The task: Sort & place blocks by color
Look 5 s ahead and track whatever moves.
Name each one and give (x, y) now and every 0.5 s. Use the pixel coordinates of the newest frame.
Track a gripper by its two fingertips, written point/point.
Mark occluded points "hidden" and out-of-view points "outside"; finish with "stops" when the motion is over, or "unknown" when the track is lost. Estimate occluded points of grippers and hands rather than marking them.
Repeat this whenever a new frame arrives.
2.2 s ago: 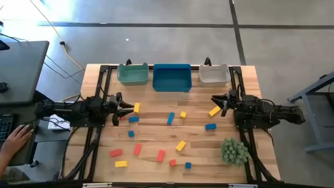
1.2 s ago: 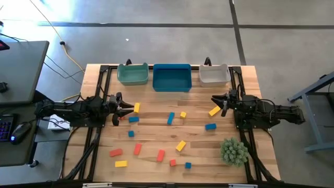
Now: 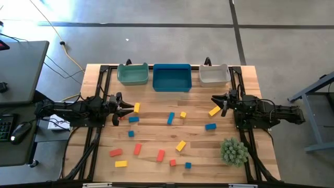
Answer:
robot's right gripper: (211, 98)/(212, 96) (211, 98)/(212, 96) (211, 98)/(212, 96) (211, 98)/(212, 96) (211, 98)/(212, 96) (211, 98)/(212, 96) (210, 101)/(211, 99) (214, 98)/(214, 93) (213, 92)/(215, 85) (196, 107)/(198, 101) (184, 108)/(186, 102)

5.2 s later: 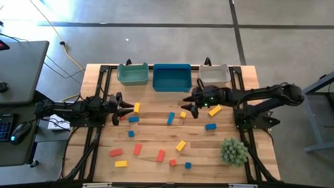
robot's left gripper: (134, 107)/(134, 111) (134, 107)/(134, 111) (134, 107)/(134, 111) (134, 107)/(134, 111) (134, 107)/(134, 111) (134, 108)/(134, 111) (134, 107)/(134, 110) (134, 107)/(134, 110) (134, 101)/(134, 103) (133, 99)/(134, 101) (133, 98)/(133, 101)
robot's right gripper: (180, 106)/(182, 100) (180, 112)/(182, 106) (181, 117)/(183, 111) (182, 116)/(184, 110) (182, 117)/(185, 112) (182, 117)/(184, 114) (175, 108)/(176, 104) (180, 88)/(182, 85) (197, 73)/(199, 70) (212, 66)/(215, 64) (212, 73)/(215, 72)

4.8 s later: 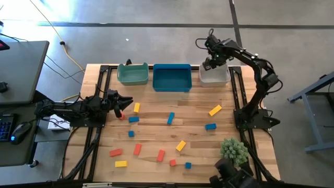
robot's left gripper: (133, 99)/(134, 101) (133, 98)/(133, 101) (133, 98)/(133, 101) (133, 98)/(134, 101) (131, 97)/(131, 101) (129, 102)/(130, 107) (135, 108)/(137, 113) (133, 112)/(135, 117) (131, 115)/(133, 120) (130, 116)/(131, 121) (129, 117)/(131, 122)
robot's right gripper: (214, 67)/(217, 66) (211, 77)/(214, 77) (210, 78)/(214, 77) (208, 74)/(214, 73) (199, 63)/(205, 61) (191, 58)/(197, 54) (188, 57)/(195, 53) (188, 57)/(195, 53) stops

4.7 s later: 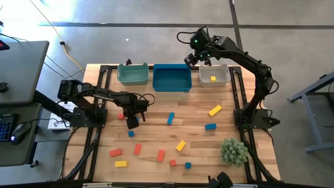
long blue block: (134, 120) (134, 118) (134, 117) (134, 114) (139, 88) (134, 68) hidden hidden hidden hidden (137, 75)
robot's left gripper: (130, 116)/(131, 121) (129, 117)/(130, 122) (129, 118)/(130, 121) (132, 114)/(133, 117) (141, 88)/(143, 90) (132, 69)/(135, 70) (132, 72)/(135, 73) (133, 73)/(138, 75) (133, 73)/(138, 74) (135, 86)/(139, 89) (137, 93)/(141, 96)
robot's right gripper: (190, 59)/(196, 55) (190, 59)/(196, 55) (190, 59)/(196, 55) (188, 62)/(194, 58) (187, 64)/(192, 59) (186, 63)/(190, 57) (184, 61)/(187, 54) (182, 63)/(186, 57) (175, 78)/(177, 70) (171, 99)/(171, 90) (171, 125)/(168, 116)

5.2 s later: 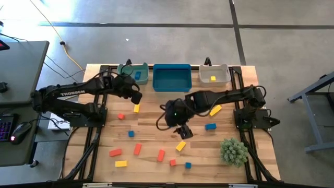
small red cube: (173, 163) (173, 163) hidden hidden hidden hidden hidden hidden hidden (169, 74) hidden
robot's left gripper: (137, 95)/(142, 97) (138, 102)/(143, 105) (138, 105)/(142, 108) (137, 106)/(141, 110) (137, 106)/(141, 110) (137, 107)/(141, 110) (135, 108)/(139, 111) (134, 107)/(139, 109) (133, 97)/(138, 100) (130, 88)/(136, 91) (133, 80)/(138, 83)
robot's right gripper: (174, 132)/(170, 123) (176, 148)/(173, 138) (173, 159)/(170, 149) (175, 167)/(172, 158) (175, 168)/(172, 159) (173, 165)/(172, 161) (172, 146)/(170, 142) (167, 118)/(166, 114) (168, 91)/(168, 88) (171, 73)/(172, 70) (171, 73)/(172, 71)

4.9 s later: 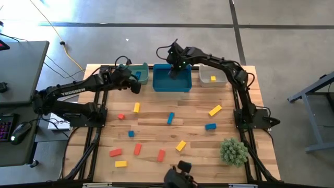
long yellow block: (137, 108) (137, 108) (137, 108) (137, 108) (137, 108) (137, 108) hidden hidden (149, 88) (148, 76) (143, 61)
robot's left gripper: (133, 81)/(138, 83) (134, 86)/(139, 87) (134, 94)/(139, 94) (136, 103)/(142, 103) (133, 108)/(139, 108) (132, 109)/(138, 110) (133, 110)/(136, 111) (138, 105)/(140, 106) (148, 90)/(149, 92) (147, 79)/(148, 81) (145, 64)/(146, 66)
robot's right gripper: (171, 72)/(173, 69) (171, 77)/(172, 75) (172, 77)/(174, 73) (171, 76)/(173, 71) (172, 75)/(174, 70) (173, 75)/(174, 71) (172, 76)/(174, 71) (167, 80)/(168, 76) (159, 82)/(158, 80) (149, 72)/(148, 69) (146, 58)/(145, 55)

